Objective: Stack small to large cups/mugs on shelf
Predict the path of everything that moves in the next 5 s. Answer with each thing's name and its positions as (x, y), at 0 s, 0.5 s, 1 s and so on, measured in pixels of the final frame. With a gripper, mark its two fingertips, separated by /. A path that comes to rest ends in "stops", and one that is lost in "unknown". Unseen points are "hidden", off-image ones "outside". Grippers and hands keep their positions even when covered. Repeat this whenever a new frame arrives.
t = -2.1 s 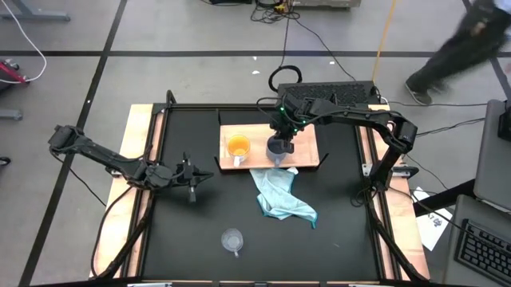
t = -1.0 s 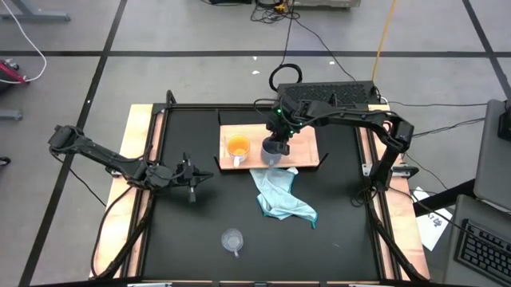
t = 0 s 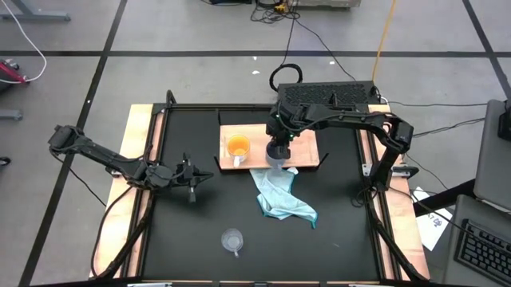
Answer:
left gripper: (213, 175)/(213, 173) (213, 175)/(213, 173) (213, 175)/(213, 173) (213, 175)/(213, 173) (213, 175)/(213, 173) (213, 176)/(213, 173) (212, 176)/(212, 174) (207, 176)/(207, 173) (203, 176)/(203, 173) (199, 176)/(199, 173) (198, 176)/(198, 174)
right gripper: (276, 150)/(279, 151) (276, 150)/(282, 151) (272, 144)/(285, 148) (277, 131)/(279, 140) (289, 134)/(290, 140) (304, 141)/(305, 143) (320, 150)/(320, 152) (325, 154)/(326, 157) (331, 159)/(331, 161) (334, 163)/(334, 165) (329, 163)/(329, 166)

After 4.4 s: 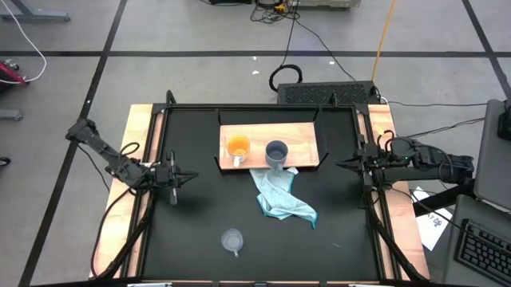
left gripper: (199, 175)/(199, 173) (198, 176)/(198, 174) (198, 177)/(198, 174) (197, 177)/(197, 175) (197, 177)/(197, 175) (197, 177)/(197, 175) (197, 181)/(197, 178) (196, 185)/(196, 182) (198, 188)/(198, 186) (201, 193)/(201, 190) (206, 200)/(207, 197)
right gripper: (335, 163)/(335, 165) (330, 163)/(330, 166) (325, 164)/(325, 166) (322, 165)/(322, 168) stops

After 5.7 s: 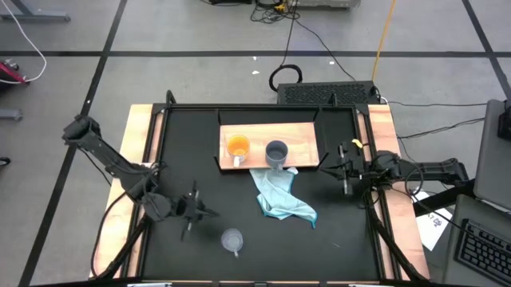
clear glass mug: (232, 241) (232, 241) (232, 241) (232, 241) (232, 241) (232, 241) (232, 241) (231, 241) (229, 236) (226, 230) (221, 221)
left gripper: (219, 216)/(220, 214) (225, 228)/(227, 225) (228, 238)/(233, 235) (224, 242)/(234, 239) (222, 242)/(234, 240) (221, 242)/(233, 241) (222, 242)/(230, 241) (223, 242)/(227, 241) (222, 236)/(225, 235) (219, 229)/(222, 228) (215, 217)/(218, 215)

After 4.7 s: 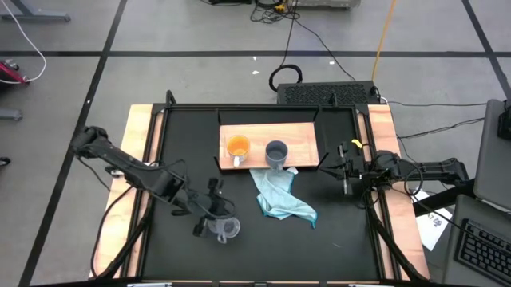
clear glass mug: (225, 228) (218, 216) (213, 205) (221, 195) (243, 198) (279, 183) (300, 164) (301, 147) (296, 158) (287, 195) (283, 212)
left gripper: (218, 226)/(221, 225) (213, 211)/(216, 209) (211, 197)/(213, 194) (219, 187)/(221, 185) (241, 190)/(244, 187) (276, 174)/(279, 171) (299, 155)/(302, 152) (302, 139)/(304, 137) (296, 150)/(298, 147) (286, 188)/(289, 186) (281, 208)/(284, 206)

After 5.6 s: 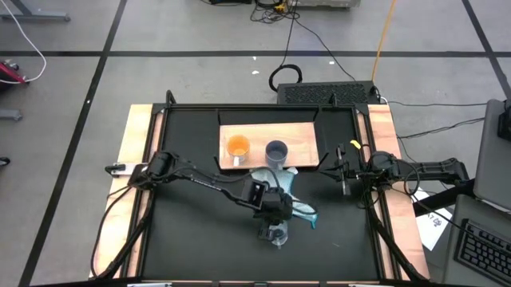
left gripper: (275, 231)/(278, 230) (272, 232)/(275, 230) (270, 232)/(273, 230) (268, 233)/(273, 231) (264, 233)/(275, 231) (252, 222)/(264, 217) (227, 193)/(236, 187) (214, 179)/(219, 174) (211, 180)/(214, 176) (208, 181)/(209, 178) (208, 182)/(208, 179)
right gripper: (318, 169)/(318, 171) (318, 169)/(318, 172) (318, 170)/(318, 172) (318, 170)/(318, 172) (318, 170)/(318, 172) (319, 172)/(319, 174) (319, 173)/(319, 175) (319, 174)/(319, 177) (317, 177)/(317, 179) (316, 179)/(316, 181) (302, 184)/(303, 192)

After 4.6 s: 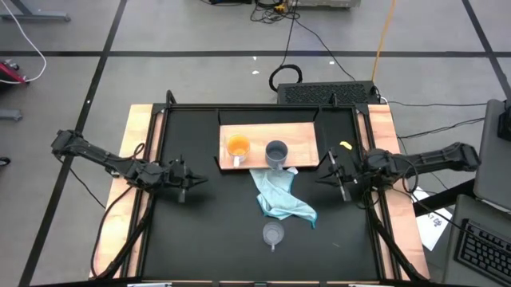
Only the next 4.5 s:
right gripper: (315, 179)/(315, 182) (299, 185)/(300, 194) (283, 192)/(287, 206) (276, 215)/(285, 219) (272, 230)/(285, 229) (272, 233)/(286, 233) (271, 234)/(286, 235) stops

